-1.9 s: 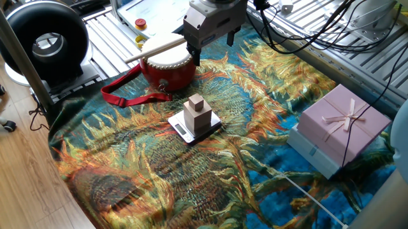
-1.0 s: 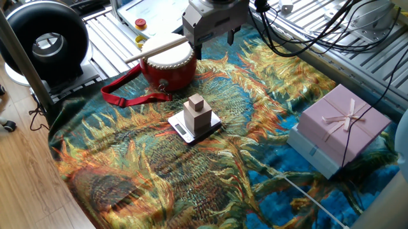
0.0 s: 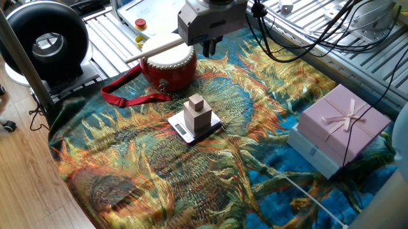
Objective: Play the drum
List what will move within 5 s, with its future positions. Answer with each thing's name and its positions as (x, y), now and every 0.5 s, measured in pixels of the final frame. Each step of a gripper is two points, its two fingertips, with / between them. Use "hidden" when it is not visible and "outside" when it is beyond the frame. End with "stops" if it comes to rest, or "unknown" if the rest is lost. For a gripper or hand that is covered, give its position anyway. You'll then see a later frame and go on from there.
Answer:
gripper: (209, 54)/(211, 53) (210, 56)/(212, 56) (213, 56)/(215, 55) (214, 56)/(217, 56) (215, 56)/(217, 56) (214, 55)/(217, 54) (212, 53)/(215, 52) (215, 55)/(217, 54) (220, 58)/(222, 57) (216, 53)/(218, 53) (210, 42)/(213, 41)

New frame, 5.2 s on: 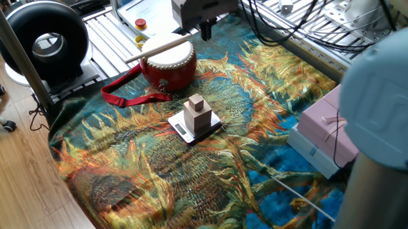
gripper: (207, 38)/(209, 37) (195, 30)/(198, 29) (179, 25)/(182, 24) (167, 26)/(170, 25) (166, 28)/(168, 27) (168, 28)/(171, 27) (171, 28)/(174, 27) (160, 29)/(162, 29) (159, 29)/(161, 29) (157, 29)/(160, 28) (153, 22)/(155, 22)

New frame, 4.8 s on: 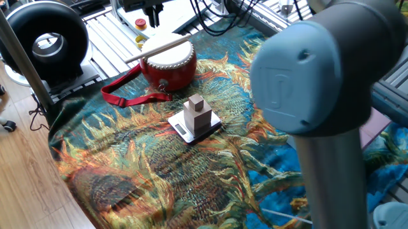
gripper: (156, 26)/(158, 25) (148, 20)/(151, 19) (141, 18)/(144, 17) (140, 16)/(141, 15) (136, 17)/(137, 15) (133, 13)/(133, 12) (130, 13)/(129, 11) (127, 17)/(127, 15) (129, 23)/(129, 16) (132, 22)/(131, 17) (136, 14)/(135, 9)

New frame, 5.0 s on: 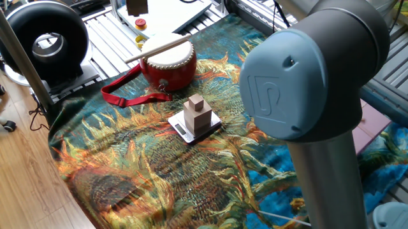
gripper: (136, 14)/(135, 10) (140, 10)/(140, 8) (131, 24)/(131, 23) (137, 30)/(134, 21) (140, 29)/(133, 21) (137, 30)/(129, 22) (136, 33)/(128, 25) (138, 32)/(131, 24) (143, 32)/(137, 24) (142, 34)/(136, 26) (141, 35)/(135, 28)

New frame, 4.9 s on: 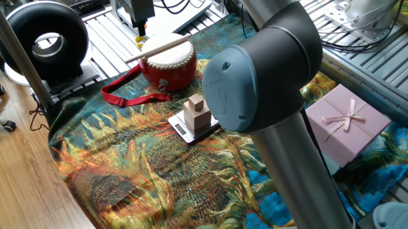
gripper: (141, 35)/(135, 27) (140, 36)/(134, 29) (138, 42)/(132, 34) (132, 49)/(127, 40) (130, 52)/(124, 44) (132, 56)/(127, 48) (136, 58)/(129, 50) (139, 62)/(128, 50) (138, 65)/(128, 52) (135, 65)/(129, 57) (132, 62)/(132, 61)

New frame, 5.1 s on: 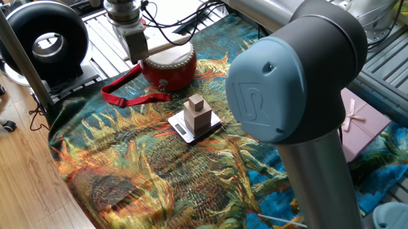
wooden drumstick: (157, 48) (157, 48) (157, 46) (155, 41) (153, 35) (151, 33) (150, 34) (147, 40) (145, 49) (148, 43) (149, 39)
gripper: (133, 62)/(132, 60) (133, 61)/(132, 60) (133, 58)/(132, 57) (130, 52)/(129, 51) (125, 46)/(124, 45) (124, 43)/(123, 41) (122, 44)/(121, 43) (115, 56)/(114, 54) (116, 59)/(116, 57) (120, 52)/(120, 50) (120, 49)/(120, 48)

